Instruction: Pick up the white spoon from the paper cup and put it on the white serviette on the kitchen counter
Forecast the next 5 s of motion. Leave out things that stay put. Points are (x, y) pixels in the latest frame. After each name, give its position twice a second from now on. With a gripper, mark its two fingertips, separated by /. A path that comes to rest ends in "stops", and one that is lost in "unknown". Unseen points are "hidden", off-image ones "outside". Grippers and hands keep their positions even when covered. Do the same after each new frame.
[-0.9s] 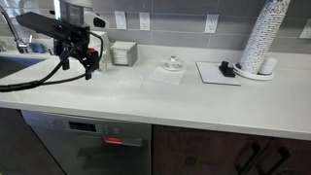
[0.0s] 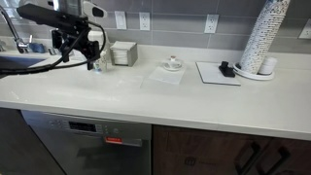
white plastic spoon: (101, 56) (101, 56) (101, 56) (101, 56) (101, 56) (101, 56) (101, 56) (101, 56) (99, 56) (98, 54) (97, 46)
gripper: (90, 70)/(68, 63) (92, 43)/(68, 39) (101, 42)/(80, 37) (110, 46)/(92, 42) (111, 46)/(94, 42) (109, 48)/(92, 43) (111, 52)/(95, 47) (108, 52)/(97, 48) (103, 51)/(100, 50) (102, 49)/(101, 49) (103, 40)/(102, 40)

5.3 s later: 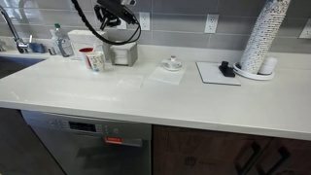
white plastic spoon: (98, 40) (104, 32) (112, 44) (119, 57) (124, 68) (127, 77) (129, 80) (131, 82) stops
gripper: (103, 30)/(102, 30) (111, 20)/(110, 19) (124, 36)/(124, 36) (133, 57)/(132, 57) (138, 67)/(137, 67) (138, 74)/(138, 73) (141, 81)/(138, 75) (144, 87)/(137, 73) (149, 77)/(137, 63) (132, 48)/(115, 37) (119, 39)/(102, 34)

